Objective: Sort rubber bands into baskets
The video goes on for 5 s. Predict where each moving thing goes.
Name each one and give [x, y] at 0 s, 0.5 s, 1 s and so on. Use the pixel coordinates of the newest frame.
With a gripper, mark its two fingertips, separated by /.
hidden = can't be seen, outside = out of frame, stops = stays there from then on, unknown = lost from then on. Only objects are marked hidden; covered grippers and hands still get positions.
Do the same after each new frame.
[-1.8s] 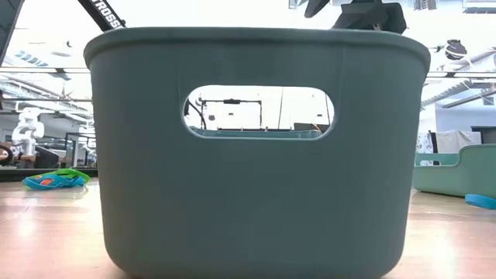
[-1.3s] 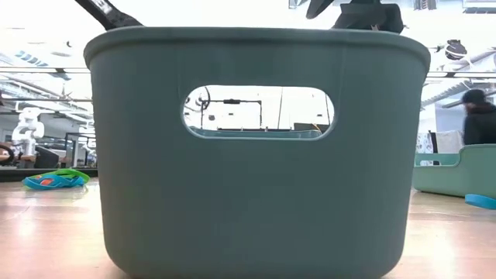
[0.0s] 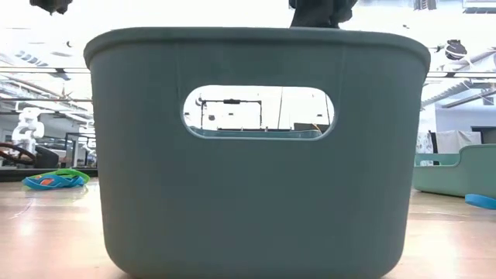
left gripper: outside outside outside [29, 113]/[37, 113] [121, 138]/[133, 137] [236, 169]/[252, 166] [243, 177]/[250, 175] [246, 162]/[253, 161] [236, 167]/[251, 164] [237, 180]/[249, 178] [238, 175]/[243, 175]
right gripper: [285, 40]/[298, 42] [281, 40]/[295, 42] [281, 40]/[295, 42] [282, 38]/[302, 39] [300, 37]/[320, 40] [322, 36]/[341, 43] [331, 39]/[349, 45] stops

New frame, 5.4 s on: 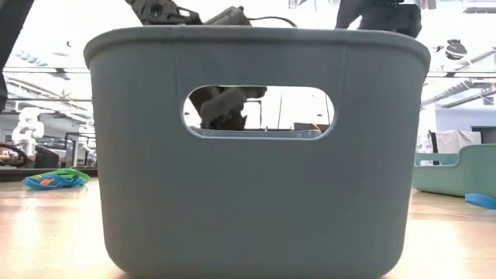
orange rubber band: [48, 181] [48, 181] [48, 181] [48, 181] [48, 181] [48, 181] [48, 181] [48, 181] [48, 181] [54, 179] [67, 166]
left gripper: [231, 155]/[236, 154] [155, 103]/[159, 103] outside outside outside outside [73, 85]/[78, 84] [47, 134]/[60, 135] [40, 166]/[61, 167] [38, 181]/[64, 179] [55, 166]/[76, 165]
right gripper: [332, 39]/[349, 45] [324, 40]/[337, 44] [313, 31]/[322, 33] [301, 19]/[305, 19] [248, 19]/[285, 37] [240, 9]/[246, 29] [239, 8]/[245, 29] [240, 9]/[251, 31] [241, 11]/[256, 31] [245, 14]/[262, 32] [246, 14]/[264, 33]

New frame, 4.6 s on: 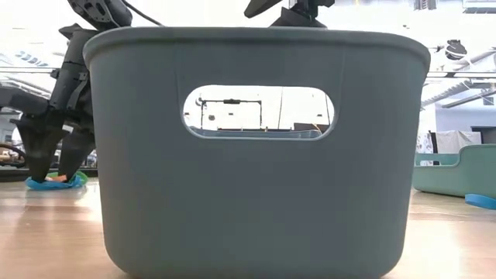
orange rubber band: [56, 179] [70, 163] [83, 146] [83, 118] [35, 57] hidden hidden hidden hidden hidden hidden
left gripper: [38, 183]/[65, 181] [60, 162]/[79, 161] [82, 141]/[93, 140] [84, 111]/[90, 112] [23, 59]/[33, 62] outside outside outside outside outside [171, 90]/[176, 89]
right gripper: [246, 15]/[263, 33] [246, 14]/[264, 33] [247, 13]/[265, 33] [248, 12]/[264, 33] [253, 14]/[266, 33] [270, 37]/[286, 43] [293, 68]/[311, 71] [316, 99]/[336, 100] [317, 102]/[335, 105] [312, 97]/[328, 104] [315, 96]/[329, 104]

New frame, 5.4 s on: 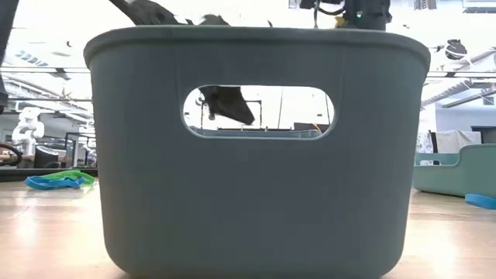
left gripper: [248, 125]/[253, 121] [244, 167]/[267, 167] [257, 183]/[275, 183] [257, 184]/[265, 184] [241, 157]/[249, 156] [225, 129]/[233, 128] [188, 116]/[198, 111] [193, 119]/[202, 115] [191, 116]/[215, 108] [189, 113]/[228, 100] [201, 108]/[240, 98]
right gripper: [341, 105]/[357, 107] [332, 115]/[353, 115] [328, 113]/[349, 113] [328, 111]/[349, 111] [315, 111]/[329, 115] [301, 112]/[309, 119] [279, 167]/[298, 169] [283, 180]/[293, 181] [277, 148]/[285, 149] [271, 117]/[276, 117] [267, 97]/[271, 98]

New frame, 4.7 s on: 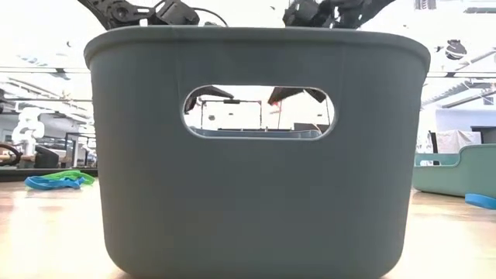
orange rubber band: [275, 106] [269, 96] [263, 87] [262, 86] [263, 88] hidden hidden [19, 37] hidden hidden hidden
left gripper: [188, 112]/[233, 98] [210, 105]/[245, 98] [229, 99]/[256, 98] [236, 98]/[257, 97] [249, 89]/[254, 87] [204, 72]/[209, 71] [82, 51]/[86, 53] [6, 35]/[11, 40] outside outside outside
right gripper: [269, 104]/[273, 105] [265, 92]/[269, 93] [262, 82]/[266, 84] [262, 82]/[266, 83] [263, 81]/[268, 85] [262, 73]/[274, 84] [278, 45]/[298, 54] [320, 29]/[335, 38] [358, 35]/[376, 39] outside outside

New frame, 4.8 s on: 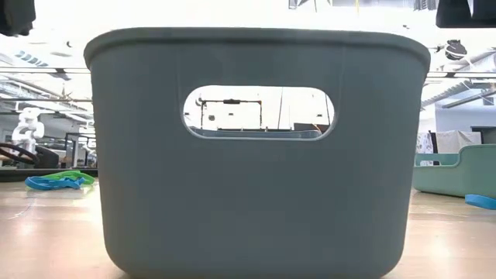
blue rubber band: hidden hidden hidden hidden hidden hidden hidden hidden [360, 12] [360, 17] [348, 13]
right gripper: outside outside outside outside outside outside outside outside [341, 16]/[350, 9] [343, 14]/[350, 9] [358, 18]/[375, 14]

